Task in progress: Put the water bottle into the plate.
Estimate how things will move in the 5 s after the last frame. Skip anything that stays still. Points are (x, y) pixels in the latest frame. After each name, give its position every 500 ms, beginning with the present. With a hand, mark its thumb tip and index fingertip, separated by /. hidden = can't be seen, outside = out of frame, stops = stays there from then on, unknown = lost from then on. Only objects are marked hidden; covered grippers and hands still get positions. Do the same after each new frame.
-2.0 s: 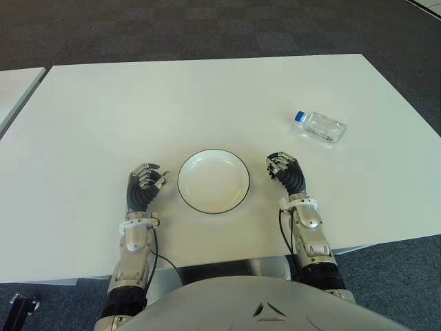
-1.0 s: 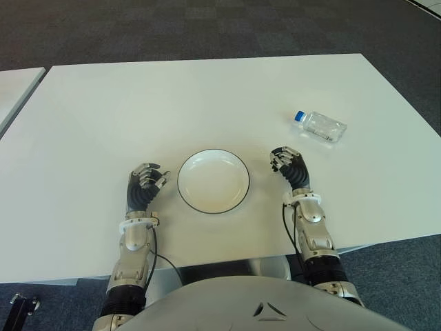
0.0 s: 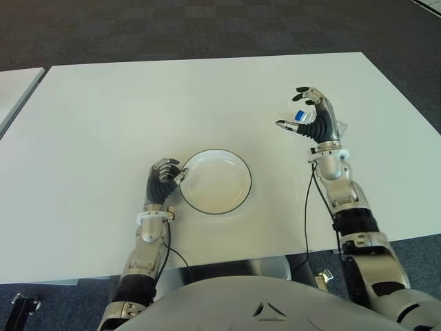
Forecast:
clear water bottle with blue cap: (322, 127) (322, 127) (322, 127) (321, 126) (316, 127) (310, 129) (304, 132) (303, 132) (302, 130) (297, 127) (292, 124)
white plate with dark rim: (216, 181) (225, 183) (226, 183) stops
left robot hand: (187, 168)/(179, 163) (196, 170)/(188, 163) (198, 170)/(190, 163) (199, 170)/(191, 163) (200, 171)/(191, 164) (199, 171)/(191, 164) (198, 171)/(190, 164) (193, 172)/(185, 165) (189, 172)/(181, 165) (186, 171)/(178, 165) (184, 170)/(174, 164)
right robot hand: (276, 123)/(296, 89) (289, 101)/(324, 54) (301, 103)/(328, 74) (309, 118)/(332, 99) (307, 132)/(328, 115) (300, 141)/(321, 121) (295, 148)/(315, 125) (295, 149)/(314, 125) (293, 147)/(314, 127) (289, 144)/(311, 126) (285, 141)/(307, 126)

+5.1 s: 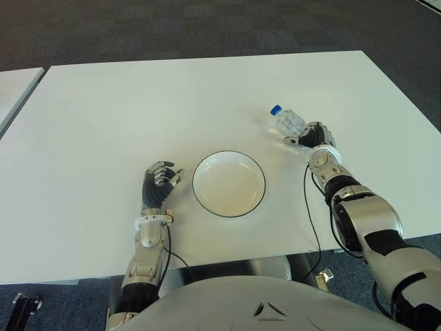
clear water bottle with blue cap: (291, 123) (283, 94) (270, 92) (254, 121) (240, 156) (233, 185) (231, 193) (229, 190) (228, 187) (226, 178) (227, 153)
right robot hand: (284, 140)/(307, 126) (274, 115)/(299, 96) (261, 116)/(285, 89) (253, 144)/(264, 111) (248, 177)/(243, 139) (248, 203)/(238, 165) (247, 206)/(236, 170) (244, 203)/(234, 167) (241, 200)/(232, 164) (237, 193)/(229, 158) (230, 173)/(229, 135)

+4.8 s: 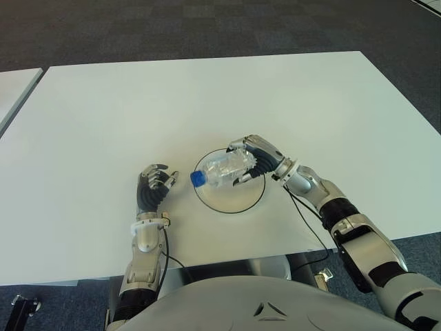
clear water bottle with blue cap: (225, 168) (229, 131) (247, 125) (248, 136) (235, 149) (230, 164) (229, 171) (227, 173) stops
right robot hand: (233, 184)/(227, 150) (227, 155)/(233, 112) (236, 150)/(251, 107) (238, 160)/(251, 119) (234, 171)/(236, 127) (235, 182)/(232, 139) (236, 186)/(230, 145) (234, 187)/(227, 147) (229, 185)/(223, 148) (224, 181)/(219, 147) (223, 180)/(218, 143)

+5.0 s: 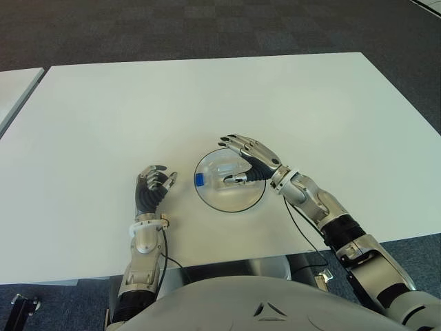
right robot hand: (223, 180)/(218, 143) (234, 176)/(231, 127) (249, 167)/(253, 115) (269, 150)/(291, 110) (287, 141)/(314, 117) (285, 148)/(304, 134) (278, 154)/(285, 146) (280, 154)/(282, 147) (282, 154)/(280, 149) (282, 154)/(277, 150) (279, 154)/(274, 152)

